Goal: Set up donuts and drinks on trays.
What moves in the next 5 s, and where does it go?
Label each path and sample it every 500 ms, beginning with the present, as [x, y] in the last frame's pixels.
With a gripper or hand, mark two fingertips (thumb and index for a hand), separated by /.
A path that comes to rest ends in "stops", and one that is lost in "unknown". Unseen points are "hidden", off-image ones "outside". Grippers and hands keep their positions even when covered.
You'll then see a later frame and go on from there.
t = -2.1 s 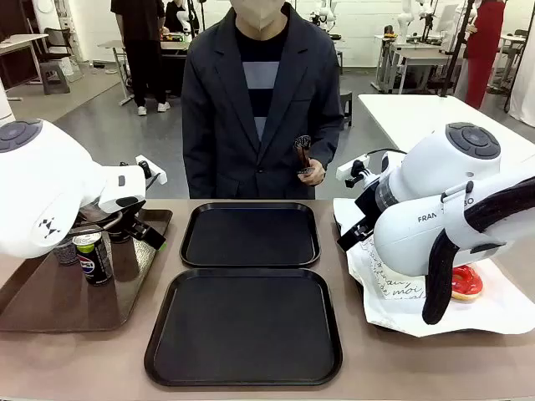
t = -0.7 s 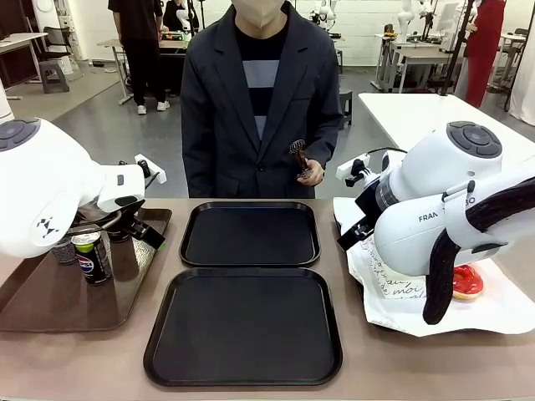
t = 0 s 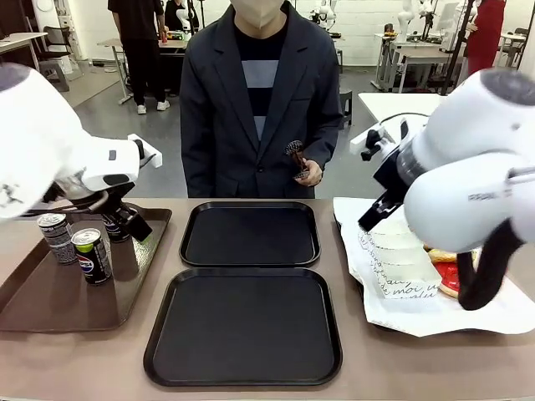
chocolate-glazed donut: hidden hidden [429, 227] [429, 227] [429, 227] [429, 227] [429, 227] [429, 227] [428, 223] [428, 219] [428, 205]
metal tongs: [299, 160] [299, 160] [299, 160] [299, 160] [300, 160] [337, 163] [383, 167] [429, 170] [435, 178] [440, 186] [437, 187]
hand on the right: [304, 163]/[297, 178] [304, 162]/[296, 178] [304, 161]/[296, 178] [304, 160]/[296, 178] [304, 160]/[295, 178] [340, 162]/[338, 178] [384, 165]/[392, 178] [428, 168]/[446, 179] [432, 174]/[448, 182] [436, 179]/[451, 186] [430, 181]/[444, 184]
robot's left gripper: [146, 241]/[116, 219] [122, 240]/[90, 214] [122, 204]/[91, 200] [66, 154]/[60, 186] outside outside outside stops
robot's right gripper: [390, 205]/[362, 228] [435, 201]/[407, 229] [430, 206]/[402, 220] [498, 220]/[487, 200] outside outside outside stops

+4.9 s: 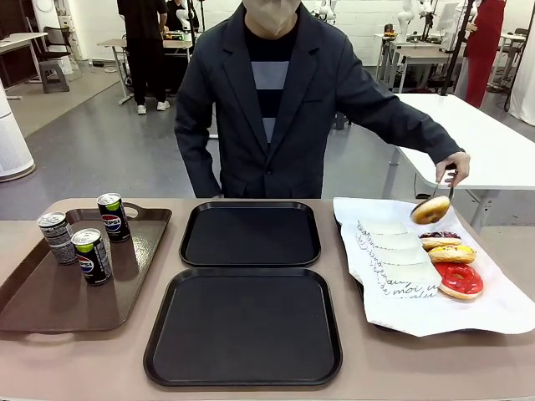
chocolate-glazed donut: [431, 210] [415, 188] [405, 184] [373, 160] [268, 148] [248, 162] [270, 201] [286, 232] [288, 238] stops
printed paper holder: [385, 235] [385, 235] [385, 235] [309, 190] [247, 177] [249, 177] [272, 215] [286, 241] [288, 246] stops
metal tongs: [444, 187] [408, 185] [398, 181] [376, 165] [299, 154] [287, 156] [326, 148] [334, 146] [329, 150] [310, 153] [306, 150]
hand on the left: outside [311, 185]/[316, 195] [364, 227]/[369, 236] [289, 175]/[296, 186] [231, 162]/[234, 175] [232, 160]/[235, 170] [252, 197]/[256, 209] [268, 224]/[268, 239] [232, 173]/[224, 177] outside outside
hand on the right: [438, 181]/[451, 185] [399, 180]/[413, 177] [387, 178]/[401, 178] [375, 170]/[382, 175] [310, 149]/[312, 163] [300, 153]/[301, 161] [319, 154]/[316, 167] [322, 153]/[319, 167] [315, 156]/[311, 171] [299, 156]/[295, 172] [295, 156]/[293, 172]
robot's left gripper: outside outside outside outside [31, 184]/outside [85, 220]/[40, 225] [104, 235]/[61, 233] [105, 235]/[61, 233] [107, 234]/[64, 231] [107, 242]/[65, 240] [108, 250]/[66, 250]

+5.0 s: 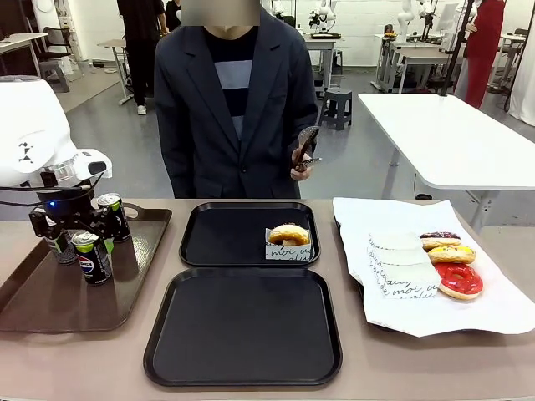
black Pepsi can: [92, 257] [91, 249] [91, 240] [103, 225] [124, 206] [145, 187] [171, 187] [202, 198] [97, 222] [143, 214] [147, 211]
purple-glazed donut: [440, 241] [440, 241] [440, 241] [439, 237] [438, 229] [437, 222] [426, 204] [410, 180] [400, 172] [368, 157] [293, 146]
printed paper holder: [394, 248] [394, 248] [394, 248] [393, 248] [393, 248] [392, 248] [392, 248] [392, 248] [391, 247] [322, 193] [241, 182]
metal tongs: [306, 150] [360, 171] [413, 191] [437, 199] [442, 198] [446, 197] [431, 189] [401, 178] [394, 173] [371, 164] [309, 154]
hand on the left: outside outside outside outside outside outside outside [336, 200]/[344, 209] [365, 226]/[371, 235] [303, 180]/[306, 196] [227, 166]/[225, 181]
hand on the right: [295, 156]/[293, 172] [347, 172]/[355, 182] [398, 187]/[418, 192] [424, 192]/[447, 195] [432, 191]/[452, 195] [440, 189]/[458, 195] [424, 185]/[440, 190] [392, 178]/[405, 180] [385, 171]/[399, 175] [368, 167]/[375, 175] [322, 151]/[322, 164]
robot's left gripper: [108, 250]/[66, 250] [98, 252]/[87, 252] [98, 248]/[88, 248] [91, 212]/[62, 213] [84, 213]/[54, 213] [129, 185]/[101, 186] [208, 167]/[184, 166] [217, 193]/[195, 191] [117, 215]/[92, 213] [157, 208]/[134, 205] [155, 206]/[131, 204]

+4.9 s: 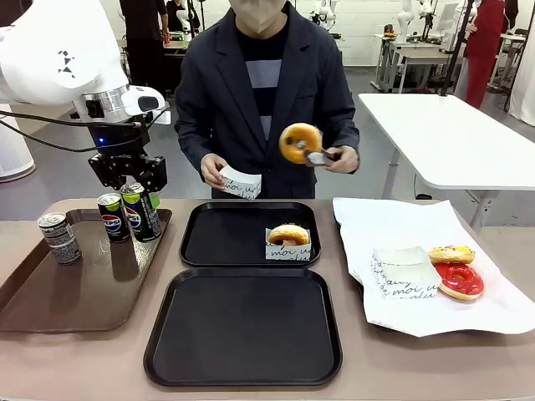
black Pepsi can: [141, 212] [172, 204] [164, 207] [89, 226] [85, 225] [120, 211] [170, 209] [195, 218] [203, 223] stops
purple-glazed donut: [301, 143] [262, 158] [257, 177] [283, 206] [285, 212] stops
printed paper holder: [240, 182] [243, 183] [258, 192] [284, 216] stops
metal tongs: [313, 153] [291, 159] [302, 150] [329, 136] [332, 134] [323, 134] [316, 134] [324, 144] [367, 164] [449, 195] [472, 218]
hand on the left: [227, 166]/[225, 181] [228, 166]/[227, 178] [241, 177]/[242, 188] [265, 203]/[271, 215] [240, 184]/[237, 192] outside outside outside outside outside outside
hand on the right: [327, 150]/[326, 164] [304, 153]/[305, 163] [313, 151]/[310, 161] [336, 145]/[327, 158] [338, 145]/[326, 157] [322, 145]/[311, 158] [318, 145]/[306, 157] [326, 152]/[319, 163] [366, 162]/[376, 173] [446, 185]/[467, 191] [477, 207]/[490, 218]
robot's left gripper: [155, 206]/[131, 204] [170, 203]/[148, 200] [208, 199]/[187, 197] [102, 220]/[81, 214] [98, 219]/[77, 214] [131, 204]/[108, 201] [197, 201]/[174, 200] [209, 216]/[187, 213] [219, 220]/[194, 216] [224, 212]/[191, 208] [217, 202]/[180, 197]

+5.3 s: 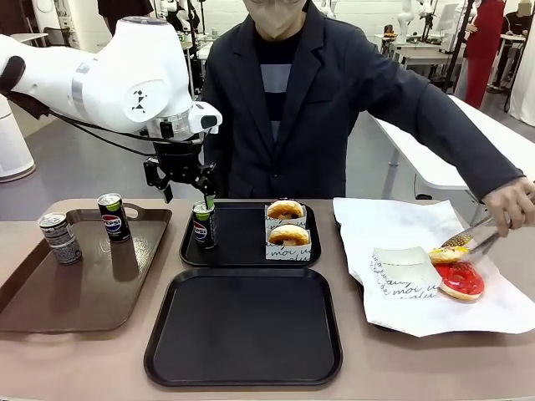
soda can with white print: [59, 238] [59, 238] [59, 238] [59, 238] [59, 238] [59, 238] [59, 238] [59, 238] [60, 238] [60, 238] [35, 222]
yellow-glazed donut: [449, 256] [439, 231] [415, 175] [386, 170] [383, 165] [388, 160] [387, 155] [355, 137] [286, 143] [250, 156] [247, 151]
printed paper holder: [400, 264] [400, 264] [400, 264] [400, 264] [400, 264] [399, 261] [375, 230] [277, 166] [245, 175] [247, 175] [249, 165]
metal tongs: [487, 231] [474, 202] [405, 178] [373, 179] [368, 175] [371, 173] [371, 169] [352, 158] [315, 152] [294, 152] [309, 141]
hand on the left: outside outside outside [236, 184]/[229, 189] [322, 170]/[321, 184] [376, 231]/[383, 241] [355, 213]/[359, 220] [258, 157]/[257, 173] [228, 160]/[228, 172] [228, 161]/[230, 171] [227, 153]/[230, 162]
hand on the right: [496, 220]/[504, 235] [476, 185]/[492, 198] [395, 177]/[409, 179] [364, 175]/[373, 184] [358, 172]/[364, 184] [361, 171]/[366, 183] [361, 169]/[365, 183] [347, 162]/[346, 174] [319, 153]/[315, 163] [300, 149]/[301, 158] [308, 145]/[308, 157]
robot's left gripper: [208, 208]/[171, 202] [174, 193]/[136, 187] [75, 173]/[30, 169] [65, 186]/[20, 184] [64, 187]/[19, 185] [71, 197]/[28, 198] [68, 213]/[27, 216] [74, 224]/[34, 227] [60, 231]/[60, 231] [60, 231]/[60, 231] [55, 217]/[29, 217]

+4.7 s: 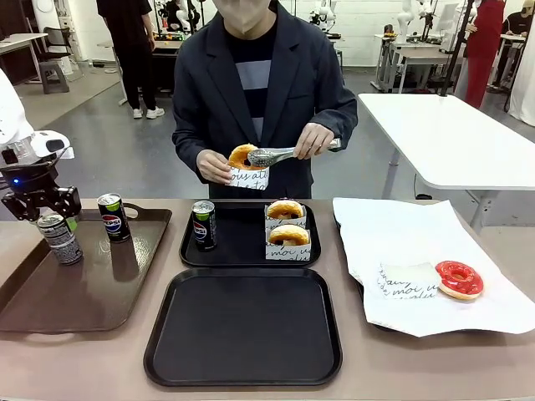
soda can with white print: [60, 238] [18, 211] [26, 215] [56, 230] [86, 245] [104, 250] [119, 255] [121, 255] [163, 252] [205, 250] [219, 260]
yellow-glazed donut: [248, 162] [246, 144] [259, 188] [278, 262] [297, 337] stops
red-glazed donut: [458, 280] [458, 280] [458, 280] [458, 280] [458, 280] [458, 280] [458, 280] [458, 280] [458, 280] [458, 280] [452, 259]
printed paper holder: [248, 175] [249, 158] [261, 204] [277, 276] [293, 348] stops
metal tongs: [293, 153] [320, 134] [330, 138] [333, 142] [336, 146] [322, 144] [312, 144] [314, 150] [375, 193] [436, 235] [434, 229]
hand on the left: [229, 161]/[231, 170] [226, 147]/[229, 156] [235, 175]/[239, 188] [250, 220]/[252, 238] [264, 265]/[266, 289] [240, 212]/[243, 229] [221, 170]/[224, 181] [221, 170]/[223, 181] [230, 170]/[233, 180] [240, 169]/[242, 179] outside
hand on the right: [297, 150]/[300, 158] [316, 142]/[313, 156] [323, 145]/[323, 160] [325, 148]/[325, 164] [327, 150]/[328, 169] [314, 150]/[314, 168] [304, 150]/[304, 169] [305, 154]/[305, 174] [357, 185]/[368, 198] [409, 217]/[431, 221] [406, 213]/[427, 217]
robot's left gripper: [71, 229]/[47, 231] [32, 203]/[4, 201] [18, 198]/outside [54, 210]/[28, 202] [99, 238]/[77, 226] [130, 250]/[112, 238] [131, 252]/[113, 240] [135, 252]/[117, 239] [176, 245]/[160, 229] [218, 250]/[203, 234] [239, 265]/[226, 248]

